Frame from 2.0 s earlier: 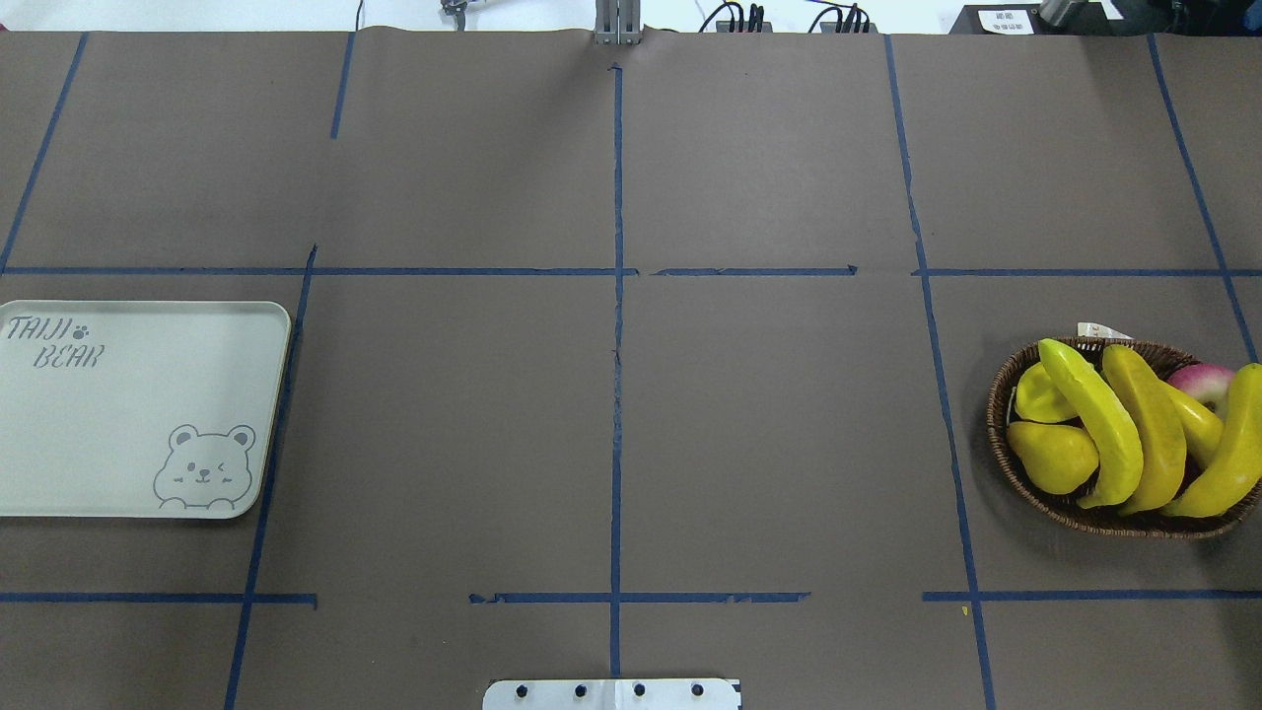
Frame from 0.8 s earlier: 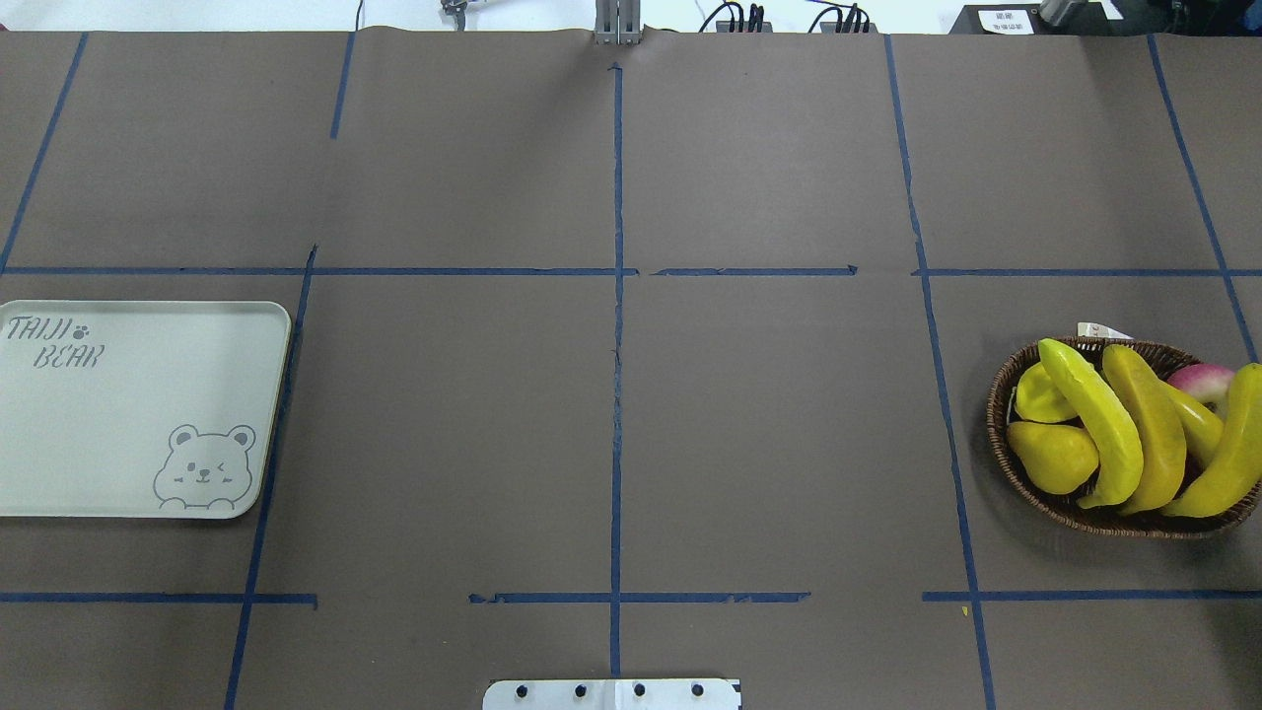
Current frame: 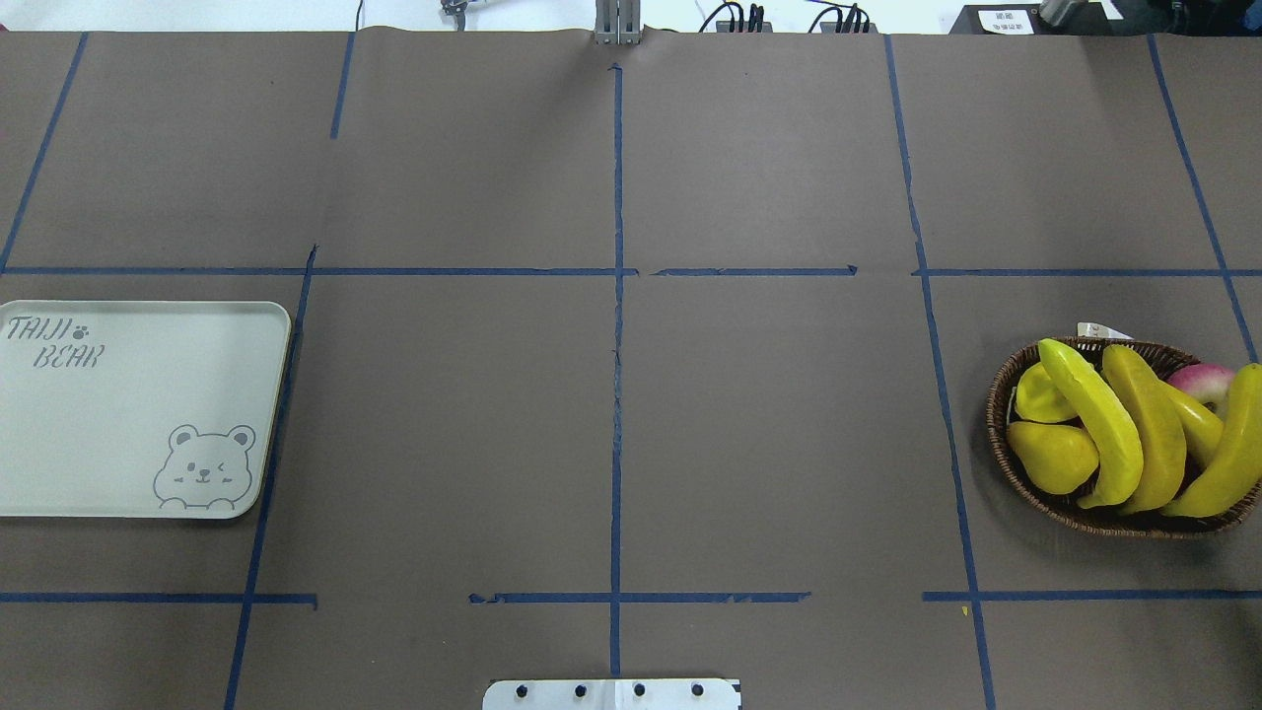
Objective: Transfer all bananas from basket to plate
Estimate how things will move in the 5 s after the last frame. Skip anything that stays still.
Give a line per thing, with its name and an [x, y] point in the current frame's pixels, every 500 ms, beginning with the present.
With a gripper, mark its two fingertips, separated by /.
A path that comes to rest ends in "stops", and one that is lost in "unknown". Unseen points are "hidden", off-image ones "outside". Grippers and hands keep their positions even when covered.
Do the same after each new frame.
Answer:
yellow banana: [1232, 450] [1232, 450] [1233, 450] [1234, 450] [1237, 450] [1236, 446] [1218, 444] [1119, 415] [991, 361] [879, 329] [774, 340]
robot's left gripper: outside outside outside outside outside outside outside outside outside outside [41, 219]/[105, 221]
robot's right gripper: [1260, 388]/outside [1210, 427]/outside [1208, 462]/outside [1196, 477]/outside [1209, 484]/outside [1212, 479]/[1251, 487] [1194, 481]/[1232, 490] [1094, 456]/[1127, 463] [965, 393]/[993, 399] [858, 362]/[882, 370] [749, 376]/[774, 384]

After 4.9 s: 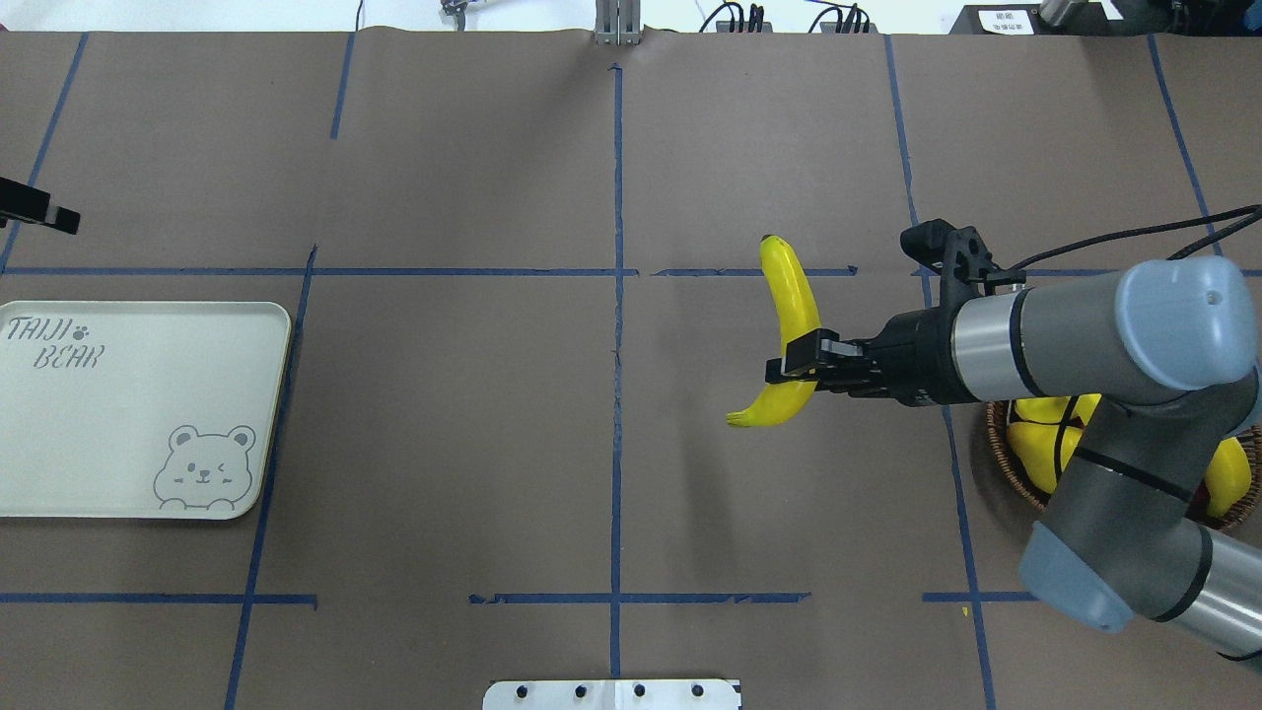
yellow banana: [791, 337] [695, 351] [636, 358] [602, 360] [586, 364] [580, 369] [580, 369] [575, 367] [570, 365] [547, 359] [467, 352]
robot's left gripper: [7, 218]/[72, 225] [191, 227]/[249, 210] [358, 257]/[419, 227] [485, 301]/[551, 267] [541, 331]/[608, 298] [561, 339]/[620, 311] [577, 335]/[611, 318] [581, 332]/[604, 321] [577, 330]/[600, 319] [554, 323]/[577, 311] [463, 301]/[487, 287]
robot's right gripper: [769, 372]/[793, 380] [663, 391]/[689, 399] [602, 397]/[629, 404] [569, 396]/[596, 404] [554, 400]/[582, 408] [551, 402]/[580, 409] [551, 402]/[579, 410] [550, 402]/[579, 410] [540, 395]/[597, 410] [544, 386]/[615, 406] [607, 358]/[683, 384]

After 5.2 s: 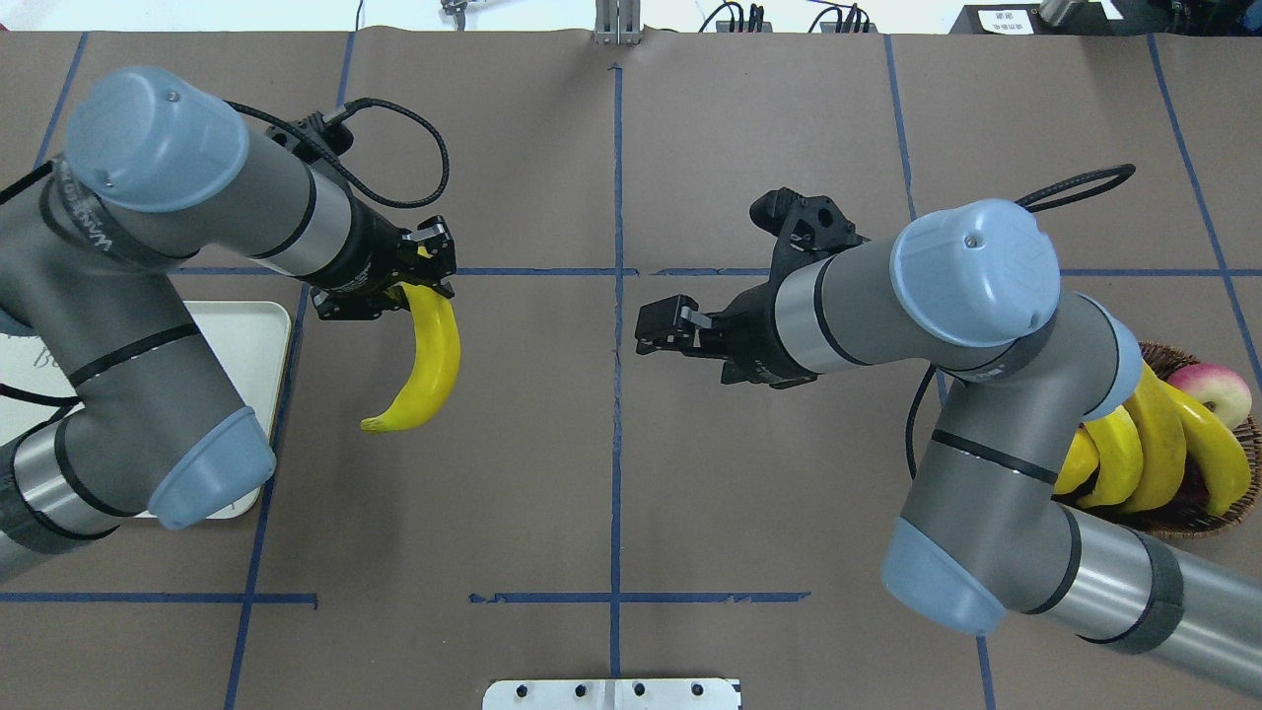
yellow banana: [428, 351] [317, 379] [163, 382] [48, 375] [7, 373] [4, 378] [11, 375] stops
robot's left gripper: [422, 306]/[447, 292] [311, 332]/[338, 317] [142, 335]/[171, 321] [32, 330]/[62, 316] outside/[16, 322] outside/[11, 332] outside/[21, 328] outside/[45, 307] outside/[58, 282] stops
robot's right gripper: [644, 345]/[721, 372] [761, 334]/[845, 349] [926, 339]/[1010, 334] [1092, 334]/[1172, 315] [1173, 346]/[1251, 321] [1178, 348]/[1256, 323] [1179, 348]/[1257, 324] [1178, 345]/[1257, 323] [1161, 347]/[1245, 336] [1088, 390]/[1169, 373] [1064, 424]/[1139, 401]

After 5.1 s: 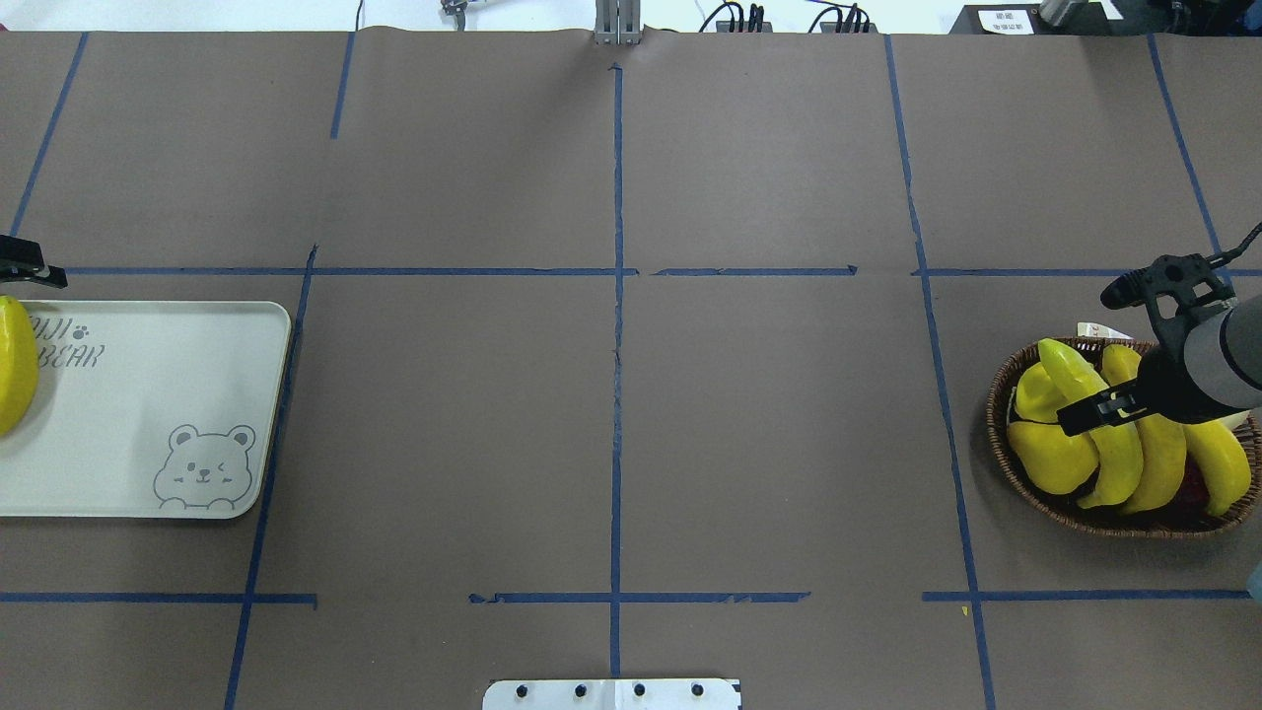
bright yellow banana: [1102, 418] [1102, 419] [1098, 422] [1092, 421] [1085, 419] [1060, 415] [970, 400] [881, 385] [792, 383] [701, 395] [627, 408]
robot's left gripper: outside/[62, 281] outside/[61, 282] outside/[60, 283] outside/[60, 283] outside/[65, 282] [33, 310]/[98, 283] [99, 282]/[158, 261] [244, 266]/[298, 235] [401, 281]/[456, 238] [515, 309]/[574, 262] [557, 341]/[618, 298]
robot's right gripper: [1064, 425]/[1138, 402] [1067, 435]/[1132, 414] [1069, 435]/[1121, 418] [1077, 431]/[1110, 421] [1072, 430]/[1104, 419] [1053, 420]/[1085, 413] [1003, 392]/[1032, 392] [889, 379]/[913, 383] [754, 382]/[779, 385] [643, 403]/[672, 406] [594, 412]/[625, 414]

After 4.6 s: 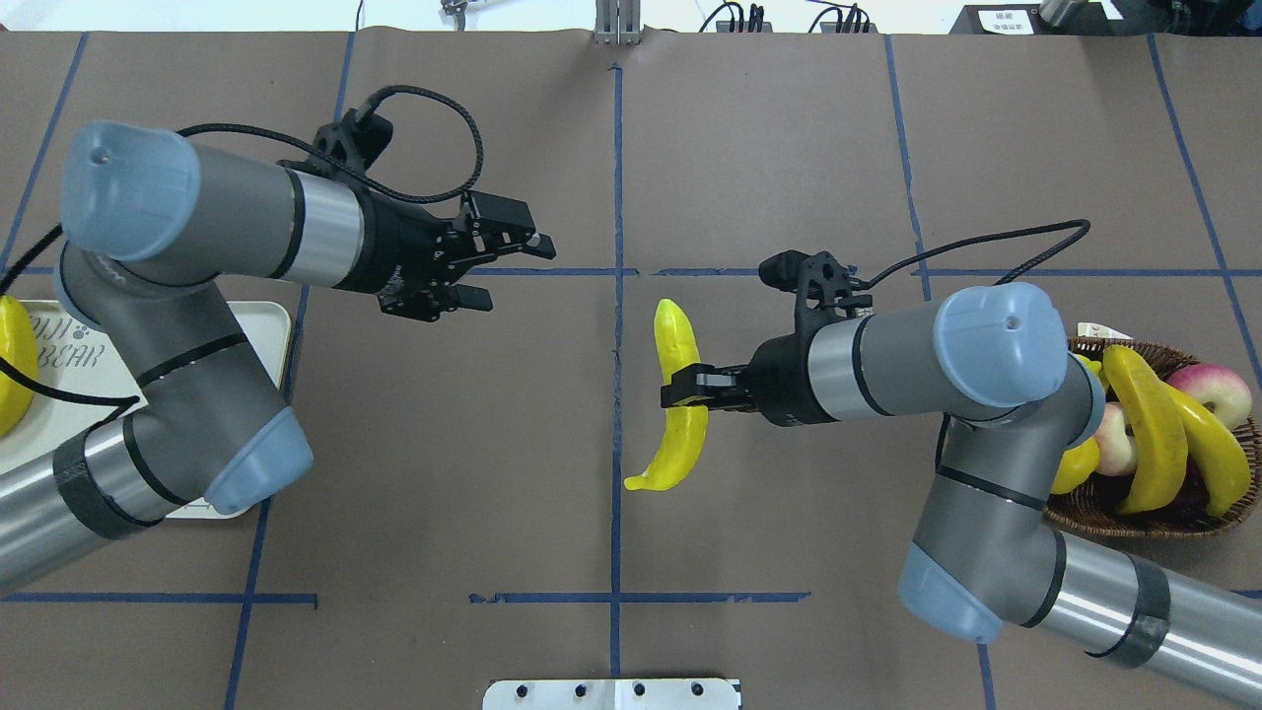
bright yellow banana: [676, 400] [610, 411] [601, 413] [601, 413] [601, 414] [572, 405] [536, 393] [430, 387] [311, 371] [159, 342] [92, 341]
robot's left gripper: [536, 319]/[596, 274] [562, 346]/[622, 305] [575, 357]/[627, 323] [594, 351]/[621, 334] [598, 349]/[622, 333] [590, 347]/[613, 331] [526, 328]/[549, 313] [420, 321]/[447, 307] [259, 307]/[286, 291] [103, 278]/[130, 260] [36, 283]/[60, 264]
robot's right gripper: [622, 408]/[652, 411] [589, 411]/[620, 413] [580, 408]/[611, 411] [580, 407]/[611, 410] [579, 403]/[615, 407] [570, 390]/[643, 399] [594, 395]/[670, 405] [659, 389]/[744, 402] [763, 375]/[851, 377] [862, 366]/[950, 358] [906, 368]/[994, 356]

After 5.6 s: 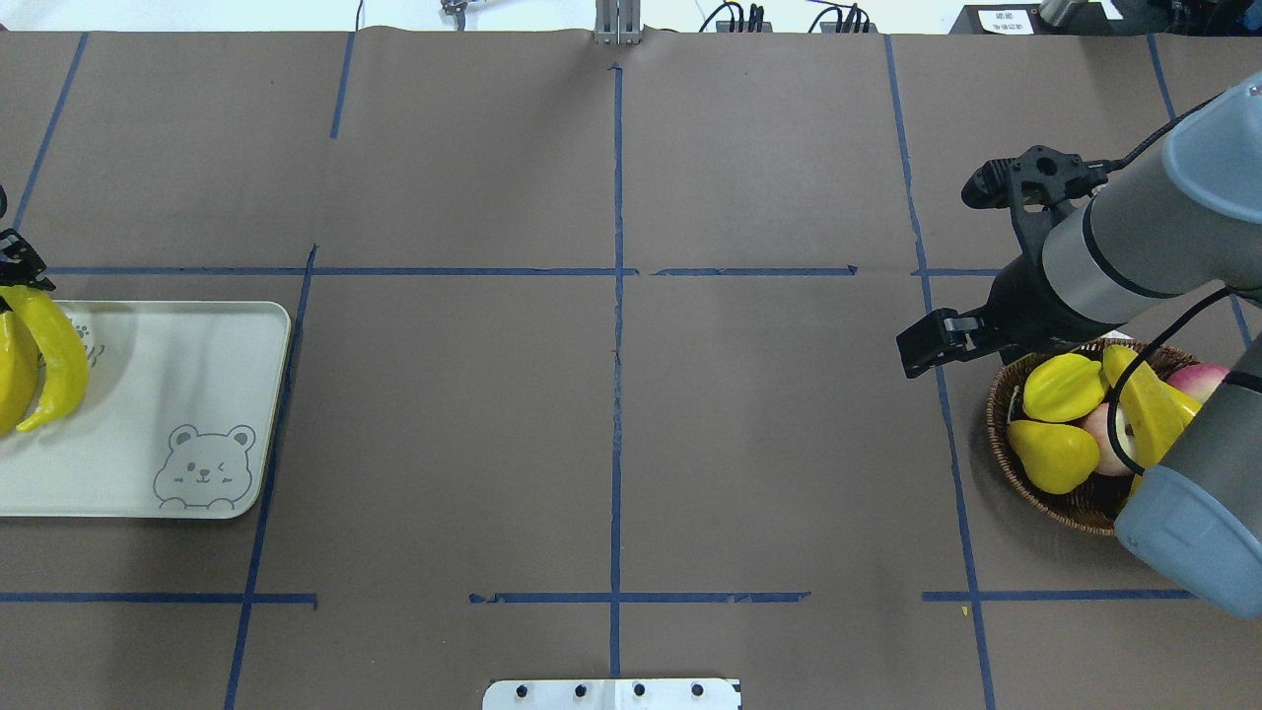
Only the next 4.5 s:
robot's left gripper: [24, 305]/[46, 286] [10, 313]/[57, 272] [16, 282]/[72, 230] [109, 315]/[170, 272] [124, 322]/[185, 279] stops
robot's right gripper: [908, 369]/[996, 357] [910, 368]/[998, 356] [985, 377]/[1074, 358] [1113, 429]/[1197, 400] [1144, 441]/[1227, 427] [1121, 471]/[1209, 465] [1128, 479]/[1211, 474] [1124, 476]/[1190, 472] [1133, 473]/[1169, 470] [1129, 458]/[1165, 457]

